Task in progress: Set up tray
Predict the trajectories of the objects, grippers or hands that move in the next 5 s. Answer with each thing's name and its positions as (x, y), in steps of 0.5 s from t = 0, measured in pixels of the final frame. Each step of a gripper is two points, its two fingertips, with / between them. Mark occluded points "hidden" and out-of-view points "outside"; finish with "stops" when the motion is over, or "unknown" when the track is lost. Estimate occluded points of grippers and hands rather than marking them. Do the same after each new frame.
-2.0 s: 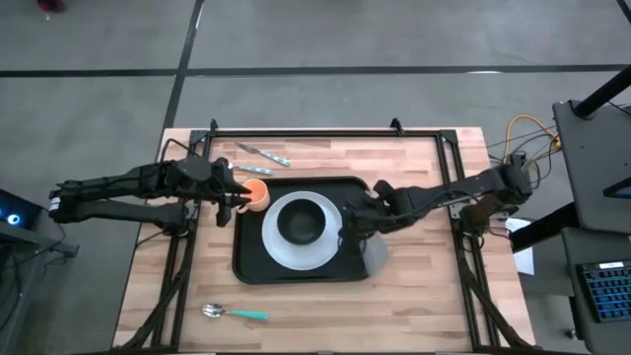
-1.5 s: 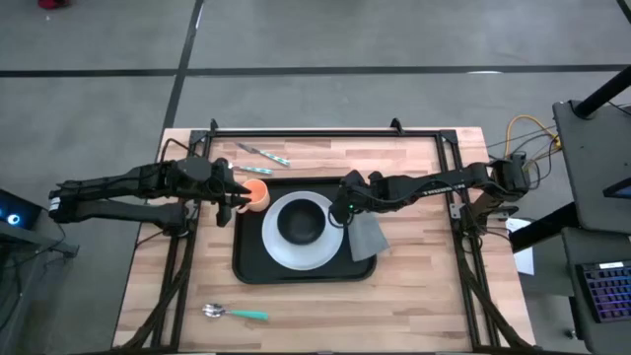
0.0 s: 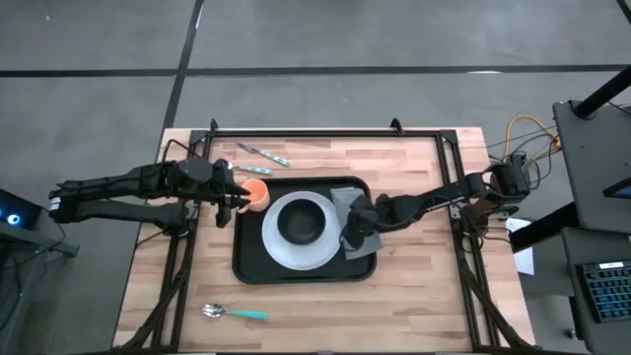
white plate: (303, 231) (303, 231) (303, 231) (294, 231) (291, 231) stops
black bowl: (302, 222) (302, 222) (302, 222) (293, 222) (290, 222) (290, 222) (290, 222) (287, 220) stops
gray napkin: (356, 222) (355, 222) (354, 222) (345, 226) stops
robot's right gripper: (355, 222)/(359, 218) (358, 233)/(359, 232) (355, 241)/(355, 241) (344, 252)/(344, 252) (340, 249)/(340, 249) (330, 257)/(330, 257) (325, 261)/(325, 261) (325, 253)/(325, 253) (323, 250)/(323, 250) (335, 233)/(335, 233) (331, 203)/(331, 203)

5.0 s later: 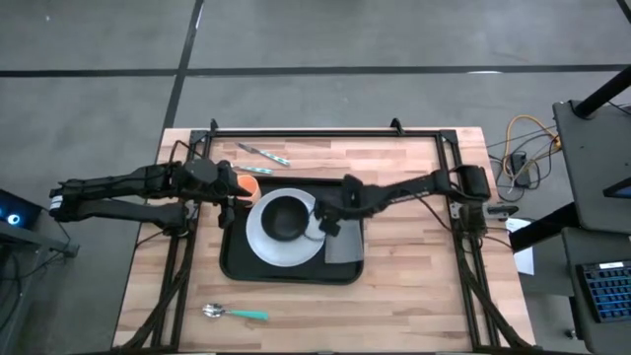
black tray: (292, 230) (292, 230) (292, 230) (292, 230) (293, 230) (295, 230) (298, 230) (306, 233) (314, 237) (317, 241) (317, 242)
white plate: (287, 228) (287, 228) (287, 228) (287, 228) (288, 228) (290, 228) (292, 228) (300, 231) (307, 235) (311, 239) (312, 240)
black bowl: (285, 219) (285, 219) (285, 219) (285, 219) (286, 219) (288, 219) (290, 219) (298, 222) (306, 226) (310, 230) (311, 231)
orange mug: (246, 191) (246, 191) (246, 191) (246, 191) (246, 191) (248, 192) (249, 192) (255, 197) (262, 201) (267, 204) (267, 204)
gray napkin: (343, 227) (343, 226) (343, 226) (342, 225) (343, 224) (345, 224) (347, 223) (355, 224) (363, 227) stops
robot's right gripper: (331, 203)/(331, 203) (324, 205)/(324, 205) (331, 203)/(331, 203) (335, 216)/(335, 216) (347, 250)/(347, 250) (350, 263)/(350, 262) (361, 261)/(361, 261) (372, 260)/(372, 260) (379, 264)/(379, 264) (381, 266)/(381, 266) (376, 244)/(376, 244)

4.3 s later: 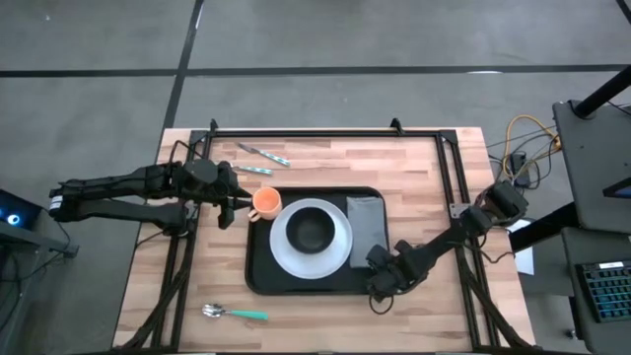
robot's left gripper: (252, 196)/(253, 202) (253, 193)/(254, 199) (253, 192)/(254, 199) (253, 192)/(254, 199) (252, 192)/(253, 199) (252, 190)/(253, 196) (228, 145)/(234, 149) (231, 135)/(238, 135) (225, 119)/(231, 117) (234, 117)/(240, 116) (236, 113)/(239, 119)
robot's right gripper: (381, 271)/(381, 271) (375, 241)/(375, 241) (381, 246)/(381, 246) (370, 256)/(370, 256) (357, 267)/(357, 267) (370, 240)/(370, 240) (374, 229)/(377, 223) (364, 224)/(368, 214) (344, 162)/(350, 154) (337, 171)/(342, 163) (341, 178)/(343, 170)

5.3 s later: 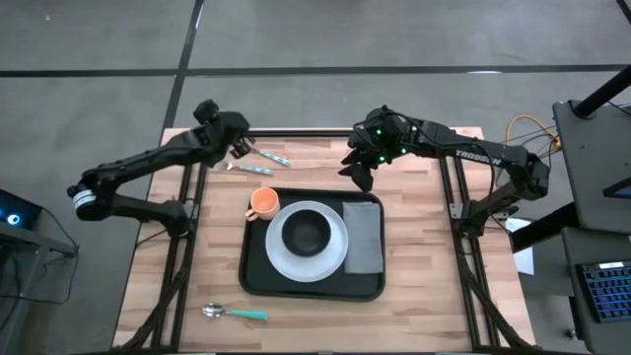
fork with patterned teal handle: (246, 169) (246, 169) (246, 169) (246, 169) (246, 169) (246, 169) (246, 167) (248, 164) (257, 167) (271, 178) (289, 199)
robot's left gripper: (228, 115)/(232, 120) (238, 144)/(241, 150) (233, 151)/(234, 156) (235, 155)/(235, 161) (238, 159)/(238, 164) (240, 160)/(239, 165) (241, 161)/(241, 167) (242, 166)/(242, 167) (253, 163)/(253, 163) (269, 176)/(269, 176) (284, 192)/(284, 192)
robot's right gripper: (339, 173)/(341, 166) (338, 173)/(340, 166) (338, 179)/(340, 172) (337, 186)/(338, 179) (332, 185)/(333, 177) (332, 186)/(333, 178) (332, 192)/(333, 184) (332, 193)/(333, 185) (343, 212)/(342, 205) (344, 197)/(346, 190) (335, 209)/(338, 207)

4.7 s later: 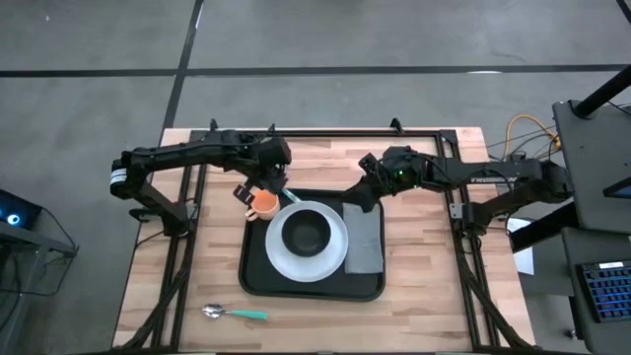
fork with patterned teal handle: (277, 183) (297, 210) (300, 212) (304, 213) (310, 208) (316, 203) (323, 201) (328, 206) (336, 216) (348, 229) (355, 226)
robot's left gripper: (273, 179)/(273, 179) (295, 200)/(295, 200) (301, 204)/(301, 204) (301, 204)/(301, 204) (303, 201)/(302, 201) (304, 198)/(302, 200) (320, 181)/(319, 183) (322, 182)/(321, 184) (313, 179)/(308, 188) (296, 153)/(295, 166) (293, 153)/(295, 166)
robot's right gripper: (337, 200)/(340, 197) (324, 213)/(326, 210) (304, 220)/(306, 218) (302, 218)/(303, 216) (303, 217)/(303, 217) (304, 216)/(305, 216) (329, 209)/(329, 209) (330, 215)/(330, 215) (334, 223)/(334, 223) (350, 231)/(350, 231) (356, 232)/(356, 232)

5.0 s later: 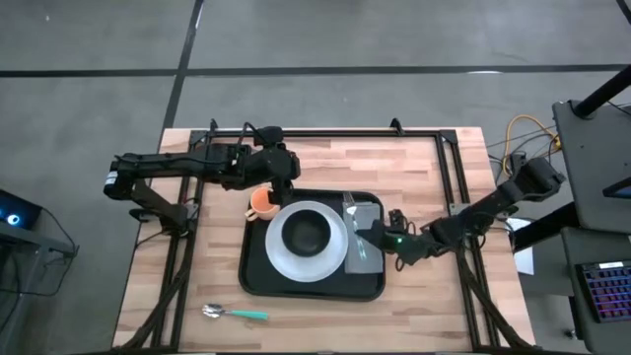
fork with patterned teal handle: (355, 226) (352, 233) (354, 235) (361, 232) (364, 229) (363, 232) (362, 238) stops
robot's right gripper: (356, 232)/(356, 232) (351, 244)/(351, 244) (353, 242)/(353, 242) (354, 241)/(354, 241) (364, 234)/(364, 234) (360, 241)/(360, 241) (365, 243)/(365, 243) (358, 241)/(358, 241) (358, 240)/(360, 240) (353, 244)/(357, 245) (335, 217)/(339, 215)

